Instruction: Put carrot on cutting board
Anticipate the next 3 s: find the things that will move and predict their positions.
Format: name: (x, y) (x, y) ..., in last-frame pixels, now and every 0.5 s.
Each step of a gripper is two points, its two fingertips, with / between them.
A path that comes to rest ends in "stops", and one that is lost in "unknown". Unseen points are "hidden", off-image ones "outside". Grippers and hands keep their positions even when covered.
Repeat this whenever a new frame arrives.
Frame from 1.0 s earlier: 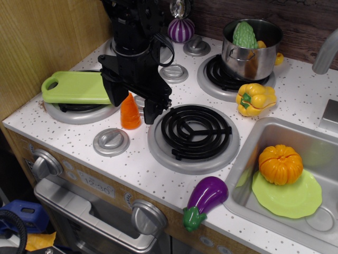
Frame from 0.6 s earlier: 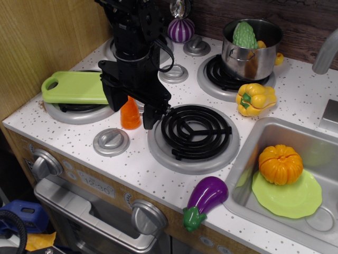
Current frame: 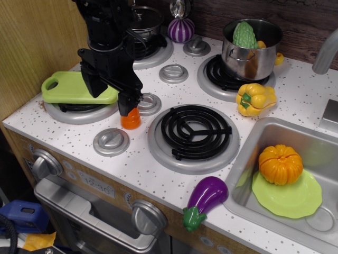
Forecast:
orange toy carrot: (130, 113) (130, 113) (130, 113) (132, 111) (119, 97) (85, 76) (79, 78)
black robot gripper: (96, 97)/(124, 115) (107, 98)/(133, 115) (115, 107)/(141, 122) (123, 110)/(139, 121) (109, 95)/(125, 105) (78, 73)/(90, 84) (73, 75)/(81, 87)

